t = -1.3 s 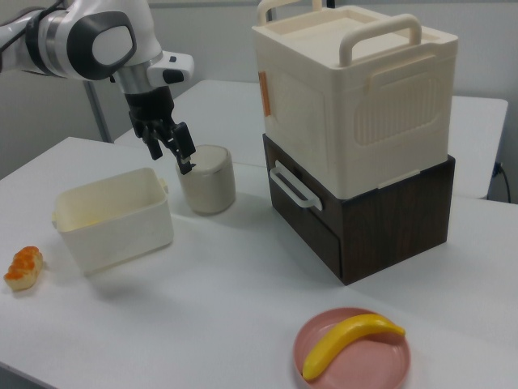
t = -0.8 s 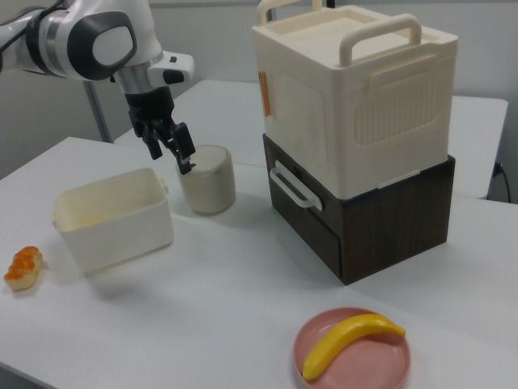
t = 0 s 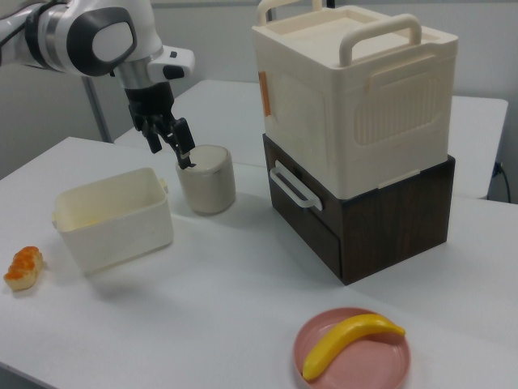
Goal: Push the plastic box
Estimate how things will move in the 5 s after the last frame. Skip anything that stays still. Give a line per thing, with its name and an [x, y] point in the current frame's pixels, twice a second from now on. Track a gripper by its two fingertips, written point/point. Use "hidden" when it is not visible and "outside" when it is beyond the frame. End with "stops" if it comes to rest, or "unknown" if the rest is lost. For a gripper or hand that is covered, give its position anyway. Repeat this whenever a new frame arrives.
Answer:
cream plastic box: [115, 219] [115, 219] [115, 219] [115, 219] [114, 218] [113, 216] [112, 207] [114, 202] [116, 197] [118, 192] [118, 192]
gripper: [186, 166]/[159, 153] [181, 166]/[149, 156] [152, 198]/[112, 197] [138, 229]/[97, 233] [139, 239]/[99, 246] [145, 231]/[107, 241] [141, 216]/[105, 228] [148, 202]/[114, 214] [150, 190]/[117, 203] [150, 183]/[117, 196] [157, 161]/[120, 173]

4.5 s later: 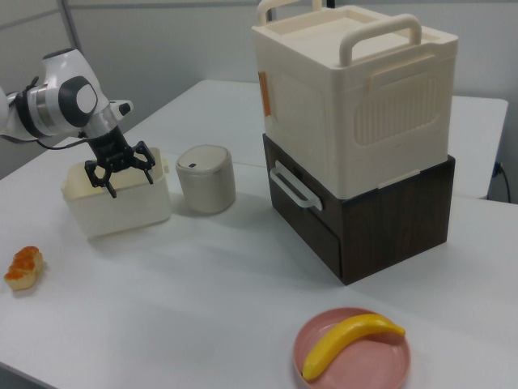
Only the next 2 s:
gripper: [150, 184]/[117, 196] [157, 162]/[120, 174] [158, 154]/[128, 147] [164, 155]/[136, 141] [164, 155]/[135, 140]

